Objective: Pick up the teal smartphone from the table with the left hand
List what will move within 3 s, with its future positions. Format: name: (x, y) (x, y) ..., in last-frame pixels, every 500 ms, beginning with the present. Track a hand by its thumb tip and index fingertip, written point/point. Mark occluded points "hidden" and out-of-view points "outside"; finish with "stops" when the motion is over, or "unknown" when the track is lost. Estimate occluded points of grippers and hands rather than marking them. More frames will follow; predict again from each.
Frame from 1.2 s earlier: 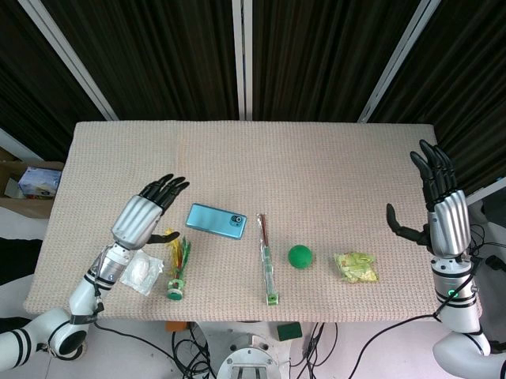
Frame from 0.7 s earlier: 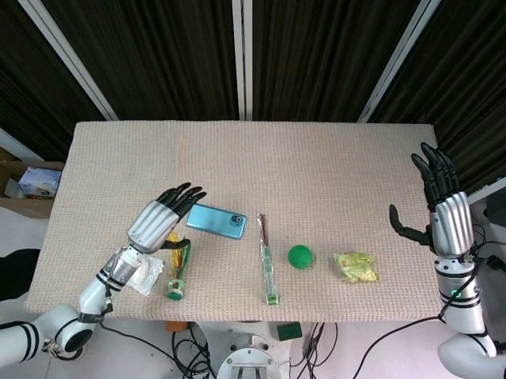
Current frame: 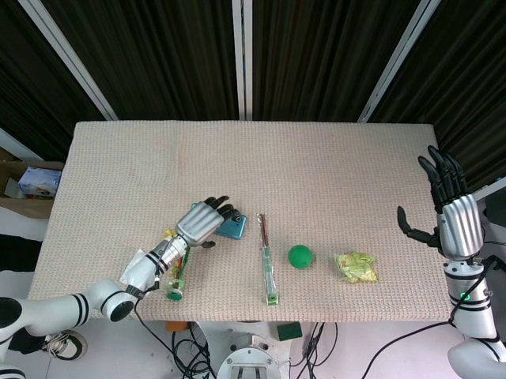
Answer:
teal smartphone: (217, 221) (217, 221) (218, 221) (221, 218) (224, 210) (225, 200) (230, 193)
left robot hand: (214, 244)/(238, 212) (207, 239)/(225, 212) (209, 236)/(227, 210) (213, 229)/(229, 208) (217, 219)/(229, 202) (218, 205)/(232, 189) (217, 192)/(237, 157)

